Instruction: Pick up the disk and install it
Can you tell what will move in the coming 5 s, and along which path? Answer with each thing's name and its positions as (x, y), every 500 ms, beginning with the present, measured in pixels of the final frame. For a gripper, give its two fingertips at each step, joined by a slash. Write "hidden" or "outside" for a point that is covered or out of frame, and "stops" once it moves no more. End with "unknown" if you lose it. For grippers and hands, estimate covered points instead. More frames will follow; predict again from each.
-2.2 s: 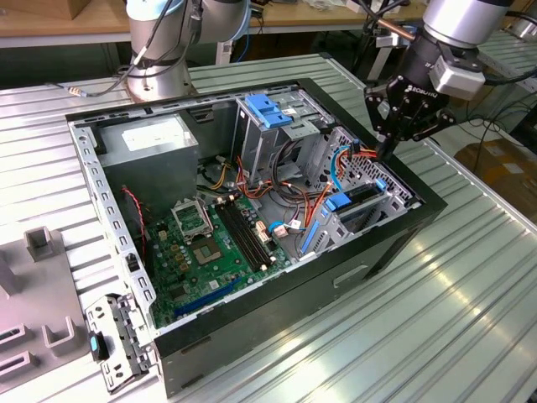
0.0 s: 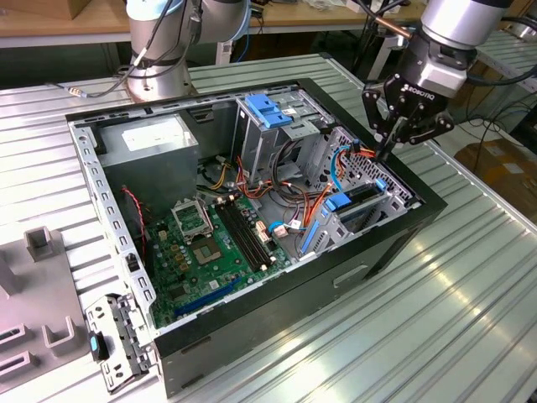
black SATA power connector with colored wires: (380, 158) (379, 158) (377, 158) (375, 159) (374, 159) (374, 159) (373, 159) (371, 161) (369, 162) stops
gripper: (380, 152)/(384, 153) (379, 152)/(383, 154) (377, 153)/(381, 154) (375, 154)/(379, 155) (375, 154)/(378, 155) (374, 154)/(378, 156) (374, 154)/(378, 156) (373, 155)/(377, 157) (371, 157)/(375, 159) stops

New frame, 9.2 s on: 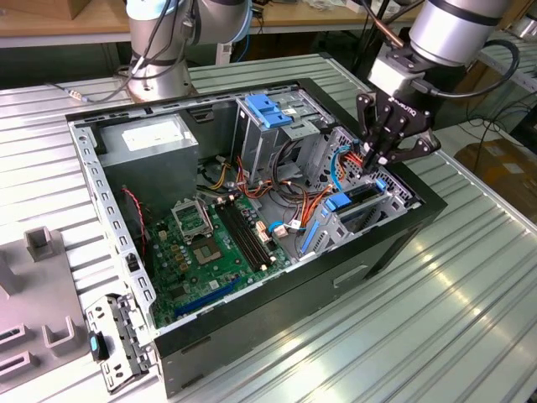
black SATA power connector with colored wires: (367, 170) (367, 172) (367, 174) (367, 176) (367, 178) stops
gripper: (370, 165)/(373, 167) (370, 167)/(373, 170) (370, 170)/(373, 172) (370, 172)/(374, 175) (370, 175)/(373, 178) stops

